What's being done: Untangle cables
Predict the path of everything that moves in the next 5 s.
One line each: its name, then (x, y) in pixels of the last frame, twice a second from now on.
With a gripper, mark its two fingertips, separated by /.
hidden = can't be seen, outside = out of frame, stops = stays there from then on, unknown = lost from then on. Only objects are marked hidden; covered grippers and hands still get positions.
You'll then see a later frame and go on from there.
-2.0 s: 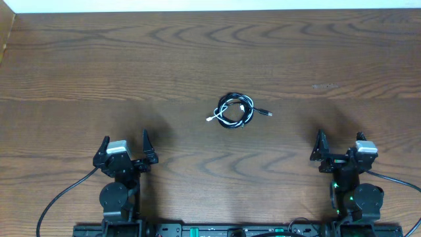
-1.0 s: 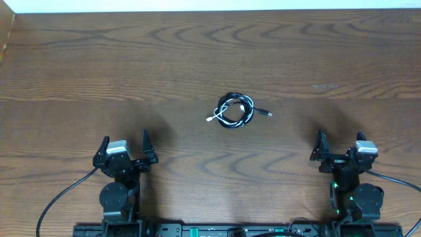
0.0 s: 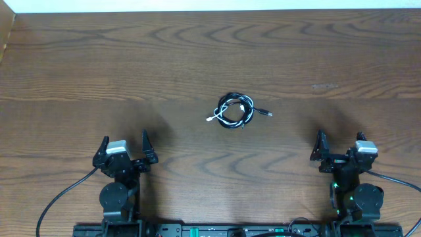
robot's left gripper: (109, 137)/(145, 131) (109, 137)/(145, 131) (109, 137)/(145, 131) (109, 137)/(144, 131) (107, 138)/(142, 132) (96, 118)/(135, 111) (94, 92)/(135, 88) (109, 66)/(148, 64) (166, 68)/(198, 73) (201, 86)/(226, 91) (214, 93)/(229, 97)
robot's right gripper: (320, 130)/(356, 133) (320, 130)/(356, 133) (321, 130)/(357, 133) (322, 130)/(357, 133) (321, 130)/(359, 132) (326, 123)/(366, 125) (318, 89)/(357, 86) (301, 63)/(335, 58) (290, 57)/(319, 53) (289, 63)/(316, 60) (290, 68)/(314, 67)

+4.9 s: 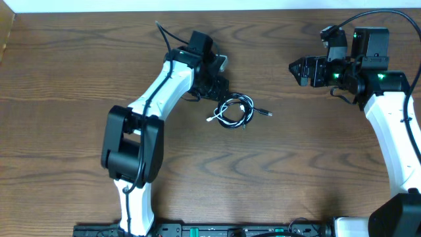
black USB cable: (237, 110) (237, 110) (238, 111) (238, 105) (228, 79) (224, 66) (222, 59) (223, 61) (223, 63) (230, 67) (228, 66)
white USB cable: (233, 111) (233, 111) (234, 112) (234, 108) (225, 86) (221, 73) (221, 66) (221, 66) (222, 65) (229, 67) (228, 66)
robot's left gripper: (213, 93)/(228, 96) (221, 100)/(234, 104) (224, 99)/(232, 101) (224, 98)/(228, 99) (210, 78)/(211, 78) (205, 56)/(206, 56) (200, 55)/(201, 54) (200, 54)/(201, 53) (204, 58)/(205, 58) (222, 64)/(223, 63) (221, 51)/(222, 51)
robot's right gripper: (290, 67)/(314, 65) (290, 68)/(314, 67) (291, 68)/(314, 67) (291, 70)/(314, 69) (290, 66)/(312, 66) (260, 61)/(279, 59) (234, 68)/(245, 68) (217, 79)/(221, 79) (235, 60)/(235, 60) (225, 61)/(225, 61) (225, 69)/(230, 70)

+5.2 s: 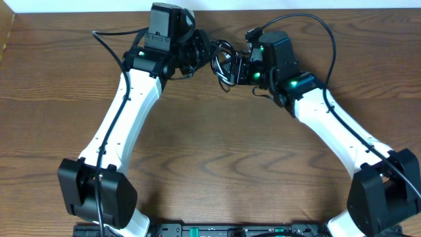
black USB cable: (224, 64) (216, 61) (217, 77) (216, 91) (216, 95) (216, 98) (215, 98) (219, 95) (219, 91) (212, 87) (210, 86)
white USB cable: (224, 65) (217, 65) (218, 82) (216, 96) (217, 100) (218, 101) (218, 98) (220, 97) (221, 94) (219, 88) (215, 88)
robot's left gripper: (217, 49)/(218, 48) (204, 50)/(205, 49) (209, 64)/(210, 63) (212, 79)/(213, 78) (212, 80)/(213, 79) (209, 83)/(210, 83) (208, 84)/(209, 83) (215, 79)/(217, 79) (212, 78)/(213, 78) (199, 75)/(200, 75) (200, 75)/(201, 74)
robot's right gripper: (221, 65)/(234, 66) (230, 56)/(241, 56) (225, 93)/(234, 83) (217, 107)/(221, 99) (216, 104)/(216, 104) (240, 79)/(240, 79) (257, 69)/(263, 66) (227, 94)/(235, 82) (221, 92)/(221, 92) (265, 63)/(265, 63) (245, 69)/(253, 64)

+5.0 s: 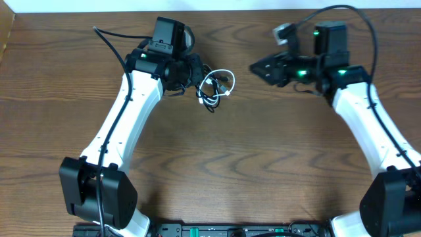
black USB cable: (209, 86) (217, 88) (225, 91) (224, 91) (215, 86) (209, 82) (210, 81) (217, 79) (222, 74) (222, 75) (216, 64)
white USB cable: (214, 88) (221, 89) (228, 91) (228, 90) (221, 85) (211, 77) (212, 77) (222, 72) (234, 66) (228, 71) (219, 60)
robot's left gripper: (200, 75)/(201, 74) (221, 79)/(222, 79) (228, 81)/(229, 81) (218, 78)/(219, 78) (203, 73)/(205, 73) (193, 71)/(194, 70) (197, 72)/(197, 71) (201, 73)/(202, 73) (206, 72)/(207, 72) (208, 65)/(209, 65) (208, 51)/(210, 51)
robot's right gripper: (249, 68)/(256, 64) (230, 88)/(239, 72) (229, 87)/(229, 87) (256, 52)/(256, 52) (238, 61)/(243, 60) (215, 59)/(223, 61) (195, 62)/(201, 66) (225, 37)/(225, 37) (266, 31)/(266, 32) (260, 33)/(260, 34) (256, 51)/(257, 53)

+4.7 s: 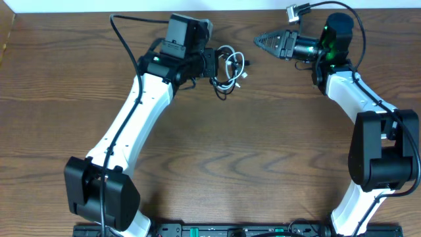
black USB cable: (226, 72) (208, 57) (210, 53) (211, 54) (209, 61) (206, 68) (210, 71) (210, 72) stops
white USB cable: (230, 68) (210, 53) (212, 48) (212, 48) (210, 56) (208, 63) (211, 66) (212, 67) (212, 67) stops
robot's left gripper: (214, 60)/(216, 60) (191, 47)/(192, 46) (192, 47)/(193, 46) (197, 48)/(197, 47) (198, 49)/(199, 47) (195, 61)/(196, 61) (201, 64)/(202, 64) stops
robot's right gripper: (255, 41)/(255, 42) (259, 50)/(263, 52) (231, 54)/(234, 51) (229, 50)/(233, 48) (229, 49)/(232, 49) (237, 46)/(240, 46) (223, 53)/(223, 53) (214, 64)/(214, 64) (231, 43)/(231, 43) (220, 56)/(220, 56) (221, 45)/(223, 45)

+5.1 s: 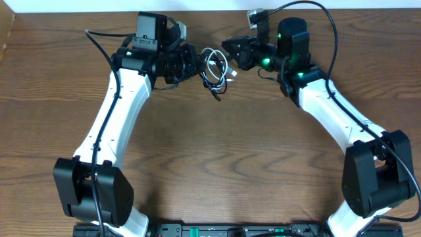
black USB cable: (213, 73) (216, 74) (219, 68) (222, 61) (224, 57) (225, 56) (223, 56) (221, 56) (219, 56) (215, 55) (209, 54)
white USB cable: (215, 68) (218, 70) (220, 70) (223, 69) (227, 66) (230, 63) (229, 63) (224, 64) (217, 64) (209, 64) (202, 65)
robot's left gripper: (204, 65)/(205, 64) (207, 66)/(208, 66) (207, 53)/(208, 52) (221, 43)/(221, 42) (218, 42)/(219, 41) (211, 39)/(211, 38) (211, 39)/(211, 37) (210, 38)/(210, 37) (209, 38)/(209, 36) (208, 37)/(208, 36) (200, 39)/(200, 38)
robot's right gripper: (223, 44)/(225, 43) (215, 57)/(215, 57) (213, 68)/(213, 68) (209, 60)/(216, 59) (249, 42)/(259, 44) (253, 56)/(265, 58) (237, 70)/(248, 68) (222, 81)/(230, 81) (218, 73)/(227, 74) (206, 72)/(215, 74) (201, 76)/(210, 77)

